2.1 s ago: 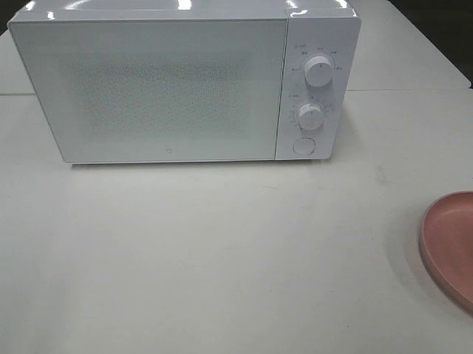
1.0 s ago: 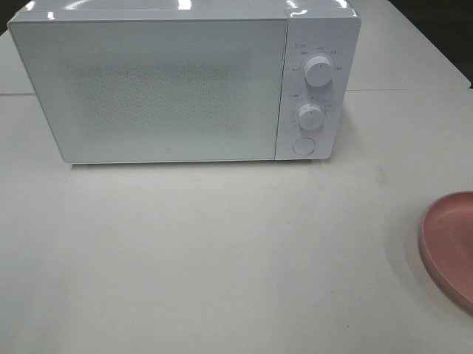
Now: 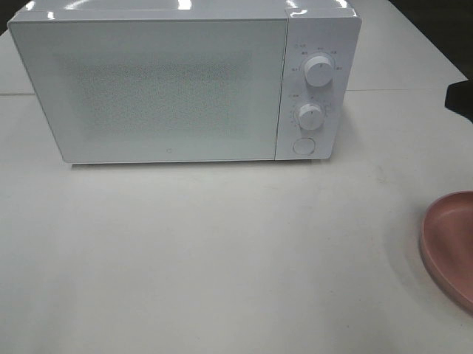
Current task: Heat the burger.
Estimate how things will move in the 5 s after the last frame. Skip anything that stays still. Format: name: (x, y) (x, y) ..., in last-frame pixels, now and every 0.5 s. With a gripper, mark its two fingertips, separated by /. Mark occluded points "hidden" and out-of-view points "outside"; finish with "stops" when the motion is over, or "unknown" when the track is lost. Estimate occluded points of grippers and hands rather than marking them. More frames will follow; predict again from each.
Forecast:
right gripper: (446, 102)/(449, 87) (421, 102)/(426, 88) (375, 130)/(380, 117) (334, 156)/(337, 144) (326, 153)/(330, 142) (343, 167)/(344, 155) (346, 166)/(344, 153) (329, 172)/(328, 160) (302, 169)/(302, 161) (302, 158)/(302, 150) (303, 156)/(303, 148)

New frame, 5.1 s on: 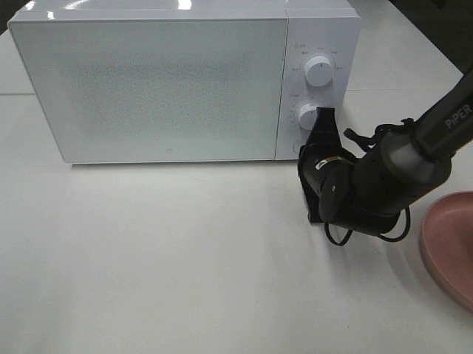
white microwave door: (154, 90) (154, 90) (153, 95) (142, 121) (107, 156) (89, 169) (74, 179) stops
right gripper: (303, 156)/(303, 148) (300, 149)/(300, 142) (300, 148)/(300, 142) (300, 148)/(300, 142) (300, 148)/(300, 142) (304, 157)/(302, 150) (306, 169)/(306, 159) (304, 195)/(323, 179) (359, 228)/(390, 212) (379, 249)/(419, 231) (399, 270)/(448, 251)

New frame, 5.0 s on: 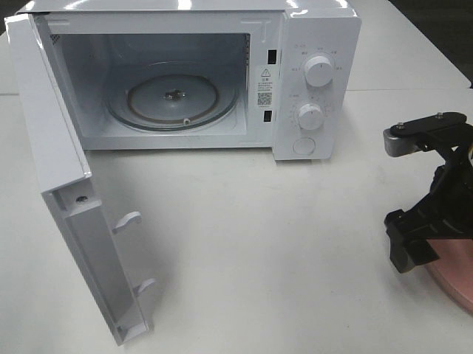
pink plate: (472, 254) (472, 254) (472, 254) (472, 253) (472, 253) (472, 251) (472, 244) (472, 235) (457, 228) (409, 221) (353, 212)
burger: hidden hidden hidden hidden hidden hidden hidden hidden hidden (414, 184) (350, 171)
right gripper: (399, 270)/(448, 251) (400, 280)/(455, 259) (393, 287)/(456, 267) (421, 279)/(444, 268) (433, 279)/(445, 270) (439, 280)/(449, 269) (440, 275)/(450, 263) (435, 279)/(445, 263) (417, 278)/(425, 258) (386, 263)/(395, 238) (357, 239)/(367, 209)

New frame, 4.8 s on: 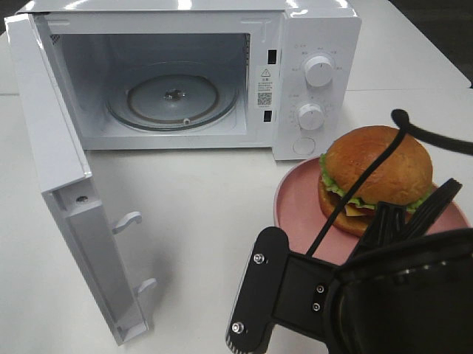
pink plate: (375, 218) (321, 203) (270, 205) (254, 184) (248, 185) (234, 179) (214, 165) (195, 150) (182, 135) (175, 120) (173, 104)
burger: (375, 182) (312, 154) (257, 158) (237, 142) (227, 147) (214, 143) (197, 130) (181, 117) (173, 100) (166, 86) (163, 71)
right gripper: (371, 251)/(384, 221) (336, 221)/(340, 192) (297, 215)/(299, 186) (286, 180)/(288, 154) (280, 172)/(281, 148) (267, 163)/(268, 141) (250, 147)/(251, 126) (233, 131)/(234, 111) (217, 111)/(218, 90) (204, 95)/(204, 76) (196, 83)/(196, 65)

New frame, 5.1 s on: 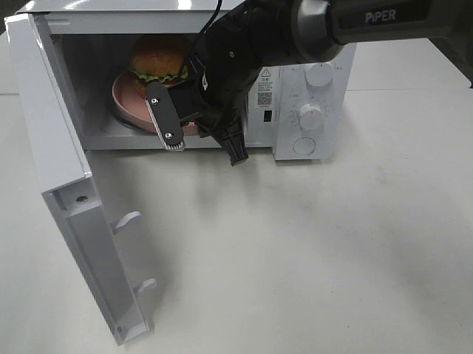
right gripper: (194, 81)/(194, 63) (190, 86)/(189, 69) (198, 110)/(195, 62) (205, 135)/(200, 54) (225, 155)/(239, 51) (252, 171)/(299, 49) (324, 201)/(376, 107) (412, 231)/(457, 148) outside outside outside

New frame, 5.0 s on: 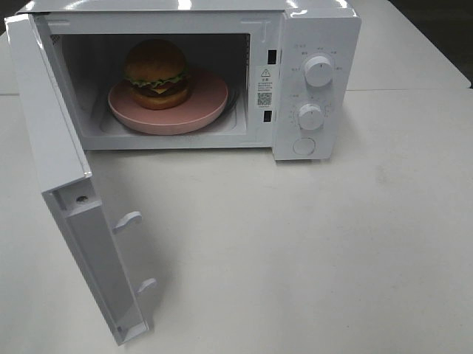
white microwave door: (74, 179) (74, 179) (74, 179) (74, 179) (74, 179) (74, 179) (74, 179) (74, 179) (89, 169) (115, 151) (140, 133)

